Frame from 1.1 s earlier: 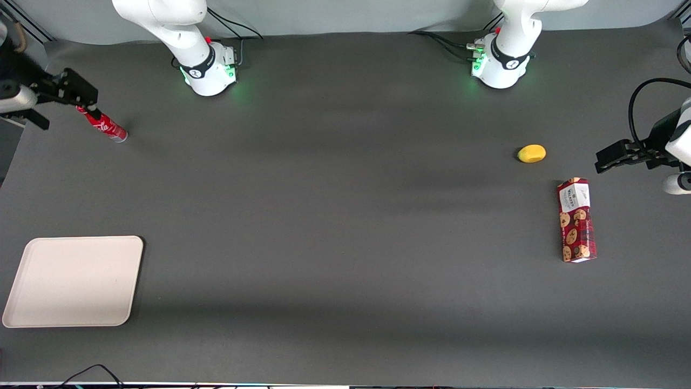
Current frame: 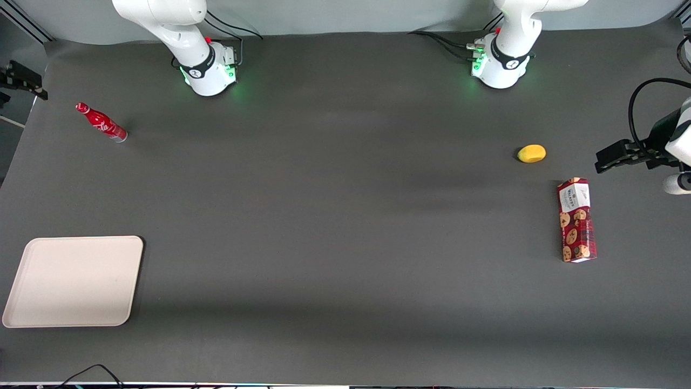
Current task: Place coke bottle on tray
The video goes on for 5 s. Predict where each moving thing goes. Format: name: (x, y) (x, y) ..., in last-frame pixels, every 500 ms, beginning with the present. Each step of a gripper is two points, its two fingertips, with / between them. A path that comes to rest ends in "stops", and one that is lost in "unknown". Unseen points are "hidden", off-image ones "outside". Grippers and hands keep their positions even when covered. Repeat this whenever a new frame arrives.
red coke bottle: (105, 124) (105, 124) (105, 124) (105, 124) (105, 124) (103, 125) (89, 127) (41, 143) (8, 202) (14, 235) (19, 246)
gripper: (5, 104)/(47, 96) (56, 121)/(85, 114) (65, 115)/(92, 108) (65, 108)/(91, 102) (76, 109)/(87, 106) (77, 110)/(86, 107) (65, 109)/(74, 106) (1, 117)/(14, 113) outside outside outside

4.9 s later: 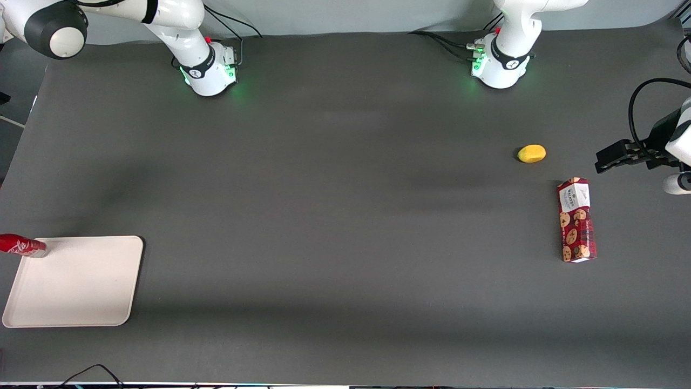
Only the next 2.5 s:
red coke bottle: (16, 244) (25, 252) stops
gripper: outside outside outside outside (9, 142)/(54, 122) (62, 99)/(107, 87)

